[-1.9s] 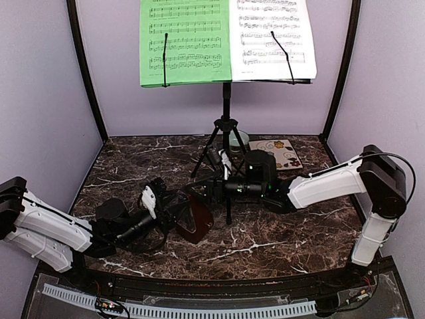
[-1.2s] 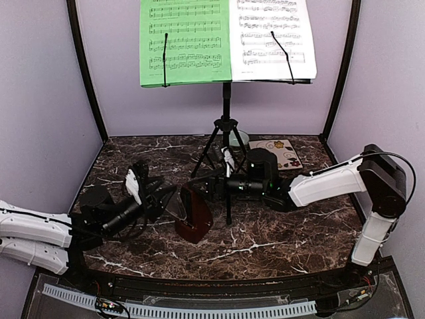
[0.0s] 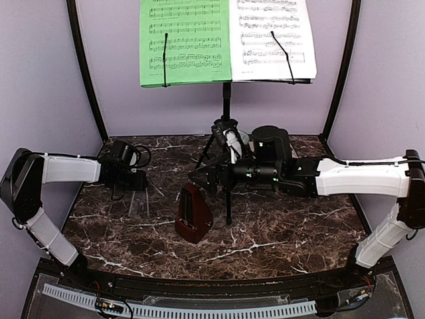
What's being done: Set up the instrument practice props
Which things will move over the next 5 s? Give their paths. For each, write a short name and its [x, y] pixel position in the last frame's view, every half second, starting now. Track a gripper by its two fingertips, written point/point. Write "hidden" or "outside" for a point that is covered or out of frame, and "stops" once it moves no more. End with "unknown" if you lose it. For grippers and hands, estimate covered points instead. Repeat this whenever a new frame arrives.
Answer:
dark red metronome: [193, 214] [193, 214] [193, 214] [193, 214] [191, 213] [189, 210] [185, 205] stops
robot's left gripper: [137, 184]/[147, 184] [140, 189]/[150, 190] [133, 181]/[151, 182] [147, 198]/[161, 201] [152, 200]/[165, 203] [156, 204]/[168, 208] [160, 208]/[169, 211] [163, 212]/[172, 216] [163, 211]/[171, 215] stops
robot's right gripper: [189, 176]/[208, 164] [210, 202]/[229, 186] [212, 225]/[231, 210] [203, 224]/[223, 209] [202, 226]/[221, 209] [206, 216]/[222, 204] [201, 208]/[213, 199] [197, 202]/[211, 190] [189, 205]/[205, 189] [180, 195]/[196, 182] [183, 189]/[197, 180]

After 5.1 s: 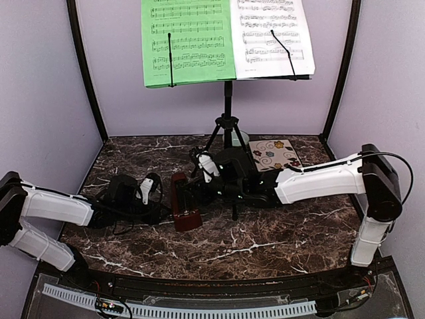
robot's left gripper: [162, 208]/[171, 212] [162, 208]/[170, 211] [161, 208]/[170, 211] [155, 199]/[167, 205] [155, 193]/[174, 205] [165, 185]/[190, 195] [149, 183]/[174, 187] [141, 196]/[165, 198] [127, 208]/[147, 205] [117, 198]/[137, 193] [113, 195]/[133, 189]
robot's right gripper: [183, 188]/[196, 181] [186, 190]/[198, 183] [188, 195]/[204, 185] [192, 190]/[208, 179] [199, 184]/[218, 172] [204, 187]/[223, 175] [205, 185]/[225, 173] [206, 185]/[225, 173] [207, 184]/[226, 173] stops

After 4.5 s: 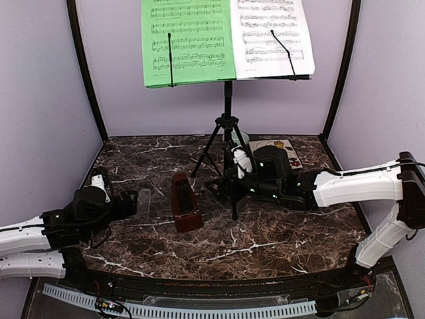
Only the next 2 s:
robot's left gripper: [117, 197]/[137, 193] [112, 194]/[133, 189] [115, 172]/[138, 167] [127, 155]/[150, 152] [118, 171]/[140, 164]
robot's right gripper: [207, 184]/[226, 173] [207, 182]/[228, 170] [224, 157]/[247, 148] [264, 137]/[286, 135] [295, 152]/[312, 157]

